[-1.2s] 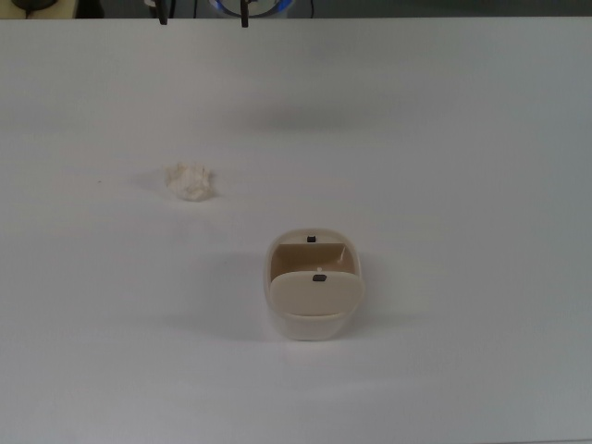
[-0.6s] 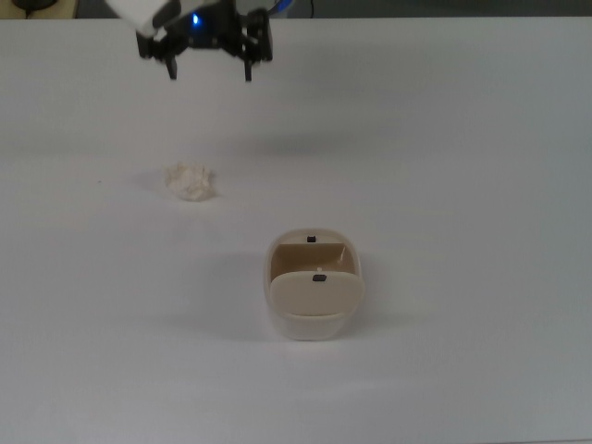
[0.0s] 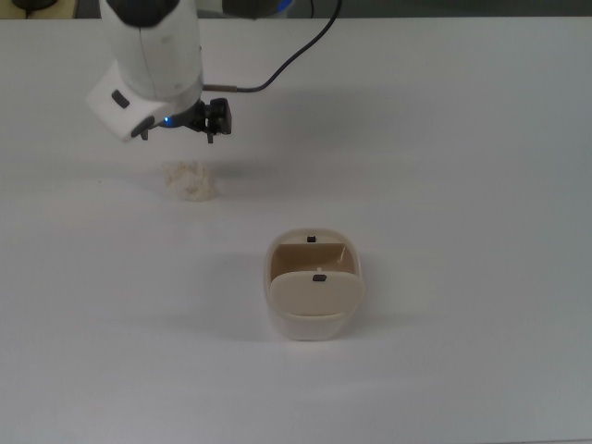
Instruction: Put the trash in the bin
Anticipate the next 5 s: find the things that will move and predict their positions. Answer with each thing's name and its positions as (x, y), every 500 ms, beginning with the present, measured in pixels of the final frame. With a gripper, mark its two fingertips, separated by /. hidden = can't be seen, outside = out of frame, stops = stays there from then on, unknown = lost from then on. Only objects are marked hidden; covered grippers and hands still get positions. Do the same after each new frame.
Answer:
crumpled white tissue: (191, 181) (191, 181) (187, 179) (186, 176) (220, 193) (289, 238) (304, 266) (297, 275) stops
black two-finger gripper: (145, 140)/(210, 142) (148, 162)/(195, 163) (171, 178)/(183, 178) (171, 179)/(176, 179) (208, 189)/(214, 188) (276, 228)/(287, 226) (281, 239)/(315, 233) (231, 189)/(296, 183) (171, 92)/(251, 93) (138, 6)/(219, 16) (142, 1)/(224, 9)

